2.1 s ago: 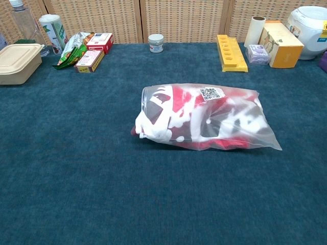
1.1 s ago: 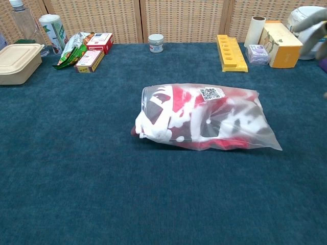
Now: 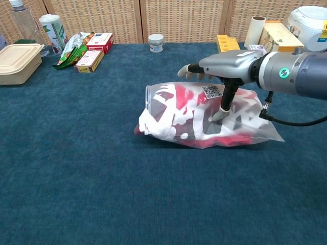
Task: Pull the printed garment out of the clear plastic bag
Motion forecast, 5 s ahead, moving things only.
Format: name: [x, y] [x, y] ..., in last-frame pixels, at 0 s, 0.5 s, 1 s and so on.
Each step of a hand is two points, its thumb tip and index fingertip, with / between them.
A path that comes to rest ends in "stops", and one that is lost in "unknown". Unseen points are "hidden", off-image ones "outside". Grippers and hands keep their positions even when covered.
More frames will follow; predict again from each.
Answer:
red, white and gray printed garment: [201, 115] [204, 113] [201, 114] [193, 109] [186, 102] [181, 103] [180, 107] [181, 108] [184, 108] [187, 105] [192, 96]
clear plastic bag: [207, 115] [211, 113] [205, 114] [197, 109] [190, 103] [186, 105] [186, 109] [186, 110] [190, 110] [191, 107] [196, 98]
left robot hand: outside outside outside outside outside [48, 83]/[71, 56] [76, 94]/[99, 68] [96, 105]/[117, 80] [106, 100]/[127, 72] [115, 99]/[130, 77] [127, 98]/[140, 82]
right robot hand: [211, 119]/[178, 75] [214, 118]/[175, 77] [201, 120]/[177, 92] [191, 113]/[174, 85] [188, 109]/[174, 76] [184, 111]/[170, 77] [184, 115]/[169, 81] [184, 116]/[169, 82] [188, 116]/[173, 82] [188, 114]/[174, 79] [192, 104]/[179, 69]

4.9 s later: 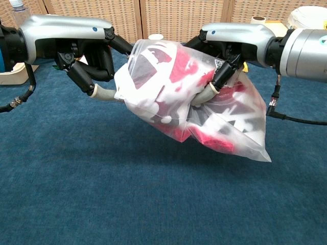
red, white and gray printed garment: [191, 96] [195, 96] [197, 97] [195, 107] [191, 121] [196, 129] [199, 118] [198, 117] [198, 115] [197, 115] [193, 115]
clear plastic bag: [196, 98] [199, 99] [201, 100] [198, 109] [195, 123] [201, 131] [205, 120] [204, 119] [203, 117] [202, 117] [199, 118]
left robot hand: [126, 97]/[139, 82] [131, 102]/[143, 83] [139, 103]/[150, 86] [140, 108]/[147, 94] [137, 118]/[143, 107] [145, 126]/[149, 116] [148, 120]/[152, 109] [145, 110]/[152, 101] [144, 105]/[153, 97] [144, 104]/[153, 96] [140, 104]/[149, 97]
right robot hand: [192, 104]/[178, 69] [195, 105]/[181, 69] [196, 106]/[183, 70] [193, 114]/[180, 80] [190, 126]/[176, 95] [195, 133]/[181, 103] [207, 114]/[186, 62] [242, 103]/[210, 56] [272, 137]/[235, 105] [261, 155]/[227, 132] [262, 154]/[230, 133]

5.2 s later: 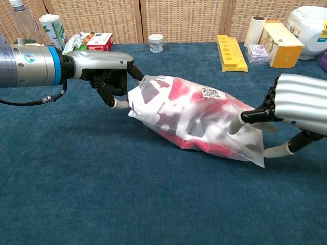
red, white and gray printed garment: [192, 115] [191, 116] [189, 116] [188, 116] [187, 116] [187, 118] [186, 116] [176, 115] [160, 112] [135, 109] [124, 111]
clear plastic bag: [198, 118] [196, 118] [194, 118] [193, 118] [192, 118] [193, 119] [195, 118] [202, 121] [217, 120] [241, 117] [251, 116]
left robot hand: [138, 104]/[148, 97] [138, 104]/[147, 97] [137, 104]/[146, 97] [137, 104]/[146, 97] [137, 105]/[146, 98] [135, 105]/[144, 98] [129, 102]/[136, 96] [110, 96]/[117, 90] [85, 88]/[91, 83] [57, 75]/[62, 69] [40, 79]/[53, 65]
right robot hand: [262, 154]/[231, 133] [245, 154]/[216, 138] [240, 155]/[219, 143] [234, 152]/[222, 145] [229, 149]/[224, 147] [232, 149]/[228, 147] [246, 147]/[242, 145] [263, 144]/[260, 143] [282, 135]/[278, 134] [307, 125]/[303, 124] [317, 121]/[312, 120]

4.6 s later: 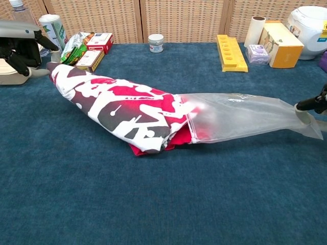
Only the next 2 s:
red, white and gray printed garment: [130, 108] [122, 112] [122, 118] stops
clear plastic bag: [246, 117] [252, 116] [248, 126] stops
left robot hand: [51, 72]/[56, 66] [37, 80]/[52, 65] [14, 77]/[43, 23] outside outside
right robot hand: [313, 124]/[308, 122] [318, 121]/[313, 119] [315, 134]/[280, 73] outside outside

